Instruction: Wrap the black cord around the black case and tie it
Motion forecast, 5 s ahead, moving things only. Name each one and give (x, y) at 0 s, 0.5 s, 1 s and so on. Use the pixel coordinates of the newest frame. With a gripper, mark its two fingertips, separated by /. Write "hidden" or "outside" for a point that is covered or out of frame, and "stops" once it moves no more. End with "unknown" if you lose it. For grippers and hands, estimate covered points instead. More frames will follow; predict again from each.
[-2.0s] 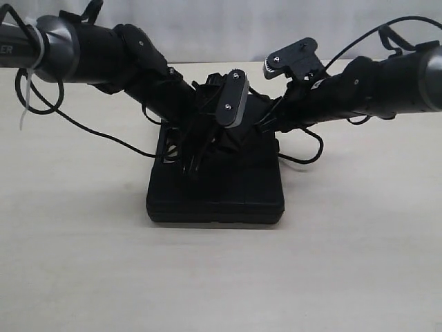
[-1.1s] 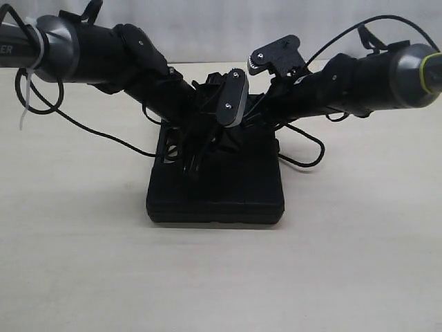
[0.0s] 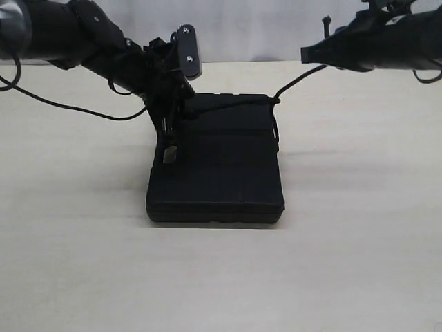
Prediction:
black cord: (259, 102) (269, 142) (269, 145) (270, 142) (274, 131) (277, 139) (280, 142) (280, 142) (280, 141) (280, 140) (279, 138)
robot's left gripper: (194, 96)/(196, 117) (202, 73)/(208, 94) (239, 95)/(244, 116) (259, 136)/(261, 157) (223, 128)/(223, 130) (206, 137)/(206, 139) (196, 105)/(197, 129) (201, 87)/(205, 112) (226, 117)/(225, 135) (223, 131)/(223, 133) (205, 130)/(205, 131)
robot's right gripper: (322, 50)/(325, 50) (363, 102)/(366, 102) (362, 109)/(365, 109) (362, 109)/(365, 109) (378, 116)/(381, 116) (394, 149)/(397, 149) (387, 126)/(420, 126) (303, 161)/(325, 140) (314, 155)/(318, 151) (316, 150)/(317, 148) (335, 150)/(337, 149)

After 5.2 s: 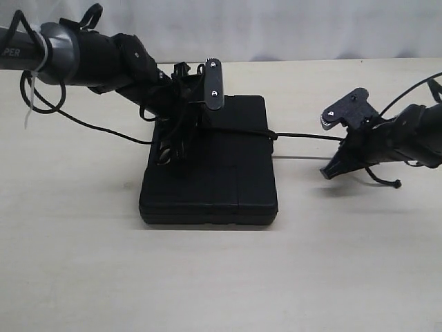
robot's left gripper: (205, 130)/(205, 131) (204, 126)/(204, 131) (200, 77)/(206, 104) (188, 33)/(188, 34) outside outside outside outside outside outside outside
robot's right gripper: (343, 152)/(344, 150) (364, 158)/(372, 156) (380, 125)/(415, 121) (440, 91)/outside outside outside outside stops

